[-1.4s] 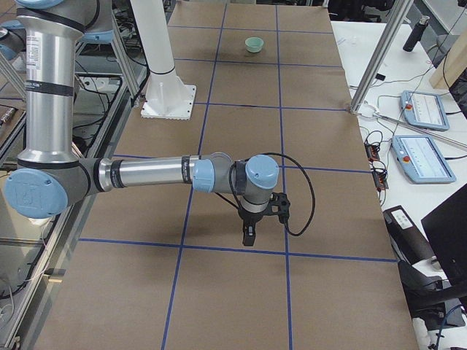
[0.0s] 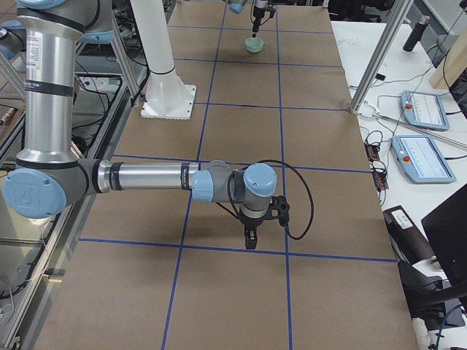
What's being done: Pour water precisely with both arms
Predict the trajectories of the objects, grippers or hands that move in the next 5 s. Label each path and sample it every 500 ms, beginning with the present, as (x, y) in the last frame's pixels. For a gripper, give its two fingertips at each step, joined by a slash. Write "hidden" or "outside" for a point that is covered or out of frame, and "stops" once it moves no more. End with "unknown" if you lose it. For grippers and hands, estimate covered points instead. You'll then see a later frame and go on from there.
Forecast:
light green bowl: (254, 44) (255, 45) (256, 46) (261, 53) (253, 77) (247, 96) (245, 100) stops
robot's left gripper: (257, 33)/(255, 39) (259, 38)/(256, 42) (258, 41)/(258, 42) (264, 47)/(264, 47) (256, 74)/(256, 74) (246, 90)/(246, 90) (245, 93)/(245, 94) (246, 94)/(246, 95) (249, 84)/(250, 91) (252, 78)/(253, 85) (253, 77)/(255, 84)
robot's right gripper: (246, 220)/(248, 245) (247, 219)/(249, 244) (247, 219)/(249, 243) (248, 215)/(250, 240) (250, 213)/(253, 237) (250, 213)/(254, 237) (250, 213)/(254, 237) (249, 213)/(253, 238) (246, 216)/(252, 239) (232, 211)/(244, 232) (226, 198)/(239, 217)

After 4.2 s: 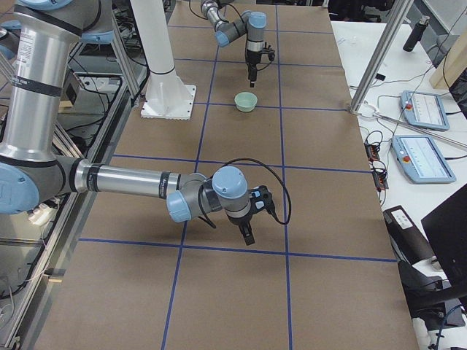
light blue cup: (260, 198) (260, 198) (260, 198) (260, 198) (260, 198) (260, 198) (261, 198) (261, 198) (262, 197) (265, 179) (269, 152)
robot's left gripper: (250, 81)/(252, 88) (252, 78)/(254, 85) (253, 77)/(255, 84) (253, 76)/(255, 83) (253, 76)/(255, 83) (253, 76)/(255, 83) (254, 75)/(256, 82) (254, 75)/(256, 82) (255, 75)/(256, 82) (255, 74)/(257, 80) (262, 64)/(264, 70)
robot's right gripper: (242, 216)/(250, 239) (228, 207)/(240, 227) (230, 196)/(243, 213) (236, 196)/(249, 213) (242, 195)/(254, 211) (245, 195)/(256, 212) (249, 195)/(260, 212) (253, 191)/(265, 208) (256, 191)/(268, 207) (261, 186)/(270, 197) (274, 151)/(283, 161)

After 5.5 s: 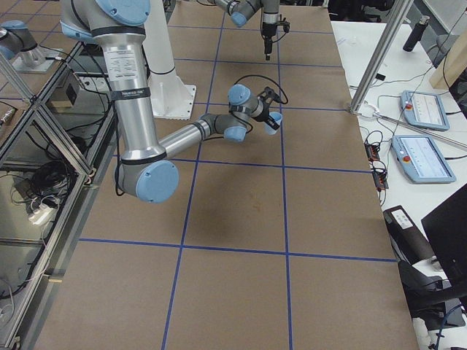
light blue cup: (273, 123) (260, 114) (248, 105) (242, 100) stops
robot's right gripper: (262, 109)/(270, 116) (244, 102)/(252, 107) (240, 99)/(247, 103) (239, 100)/(247, 103) (239, 101)/(248, 103) stops

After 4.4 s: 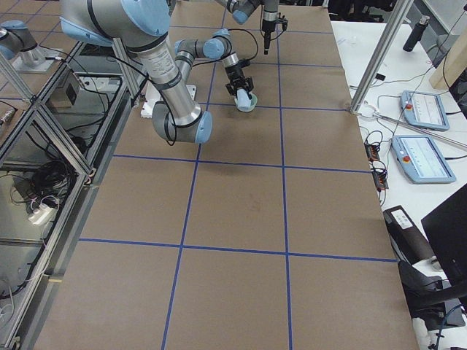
light blue cup: (243, 99) (243, 99) (243, 99) (243, 98) (242, 97) (243, 97) (247, 100) (252, 113) (258, 142) (265, 169) (265, 188)
robot's right gripper: (240, 103)/(251, 100) (240, 103)/(251, 101) (241, 103)/(251, 100) (241, 102)/(251, 99) (242, 100)/(251, 99) (242, 95)/(250, 97) (246, 98)/(252, 103) (251, 110)/(256, 118) (257, 141)/(262, 152) (265, 165)/(270, 177) (264, 183)/(268, 195)

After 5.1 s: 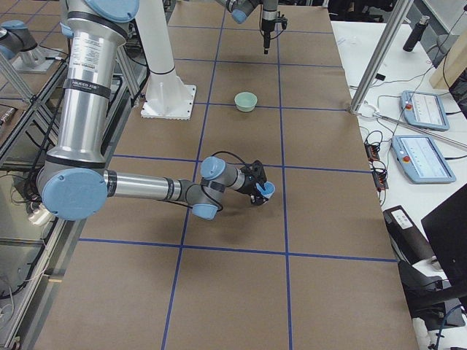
robot's left gripper: (266, 48)/(266, 54) (266, 48)/(266, 54) (266, 48)/(266, 54) (264, 52)/(265, 59) (255, 62)/(256, 69) (242, 74)/(243, 81) (239, 84)/(240, 93) (245, 86)/(246, 94) (245, 89)/(246, 95) (245, 93)/(245, 96) (248, 91)/(248, 91)
robot's right gripper: (264, 186)/(267, 199) (263, 191)/(267, 204) (262, 191)/(266, 206) (261, 187)/(266, 205) (262, 185)/(268, 204) (267, 184)/(273, 204) (278, 183)/(286, 203) (280, 181)/(291, 202) (278, 185)/(289, 206) stops

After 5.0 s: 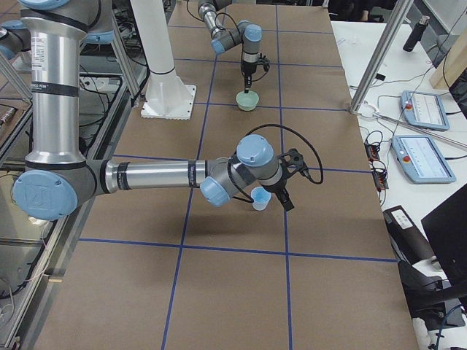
light green bowl: (247, 101) (253, 75) (257, 56) (258, 50) (258, 43) stops
robot's left gripper: (248, 91)/(248, 92) (256, 69)/(256, 70) (257, 42)/(257, 42) (259, 31)/(259, 31) (259, 32)/(259, 32) (260, 33)/(259, 34) (267, 16)/(265, 22) outside outside stops
robot's right gripper: (278, 184)/(290, 205) (278, 184)/(289, 205) (277, 185)/(288, 206) (276, 186)/(286, 208) (276, 187)/(286, 208) (276, 187)/(286, 209) (275, 191)/(285, 213) (278, 193)/(289, 215) (277, 192)/(287, 214) (272, 198)/(281, 221) (269, 201)/(277, 224)

